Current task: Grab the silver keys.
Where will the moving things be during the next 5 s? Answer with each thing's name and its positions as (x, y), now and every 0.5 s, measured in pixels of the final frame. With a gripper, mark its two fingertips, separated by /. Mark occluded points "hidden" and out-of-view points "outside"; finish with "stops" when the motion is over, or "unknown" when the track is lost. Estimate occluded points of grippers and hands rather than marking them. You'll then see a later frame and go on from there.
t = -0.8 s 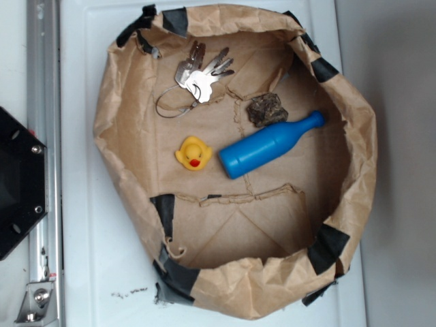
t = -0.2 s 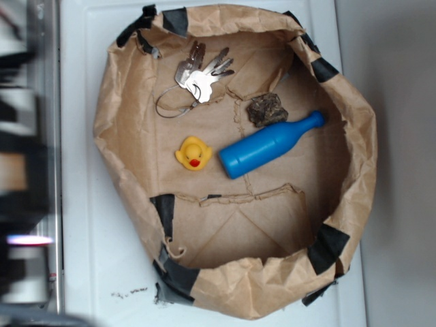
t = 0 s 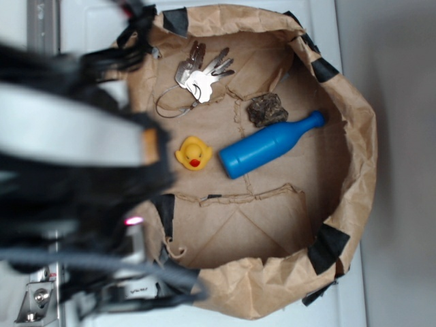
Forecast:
yellow rubber duck: (193, 153) hidden hidden hidden hidden (193, 153) (193, 153) (190, 154) (179, 158) (175, 160) (174, 160)
blue plastic bottle: (267, 145) (267, 145) (267, 145) (267, 145) (267, 145) (267, 144) (267, 144) (272, 151) (286, 152) stops
robot's right gripper: (116, 144)/(123, 243) (192, 90)/(197, 170) (203, 88)/(206, 157) (203, 96)/(203, 163) (203, 96)/(203, 162) (190, 86)/(213, 143) (182, 87)/(210, 142) (185, 85)/(213, 138) (192, 98)/(210, 144) (191, 115)/(199, 135) (192, 119)/(198, 134)

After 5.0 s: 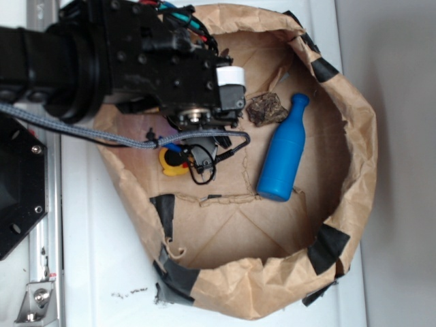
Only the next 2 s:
silver keys on a wire ring: (202, 81) (200, 91) (193, 85) hidden hidden
robot's right gripper: (192, 119)/(198, 134) (192, 120)/(198, 135) (197, 115)/(199, 132) (208, 124)/(209, 143) (220, 138)/(220, 157)

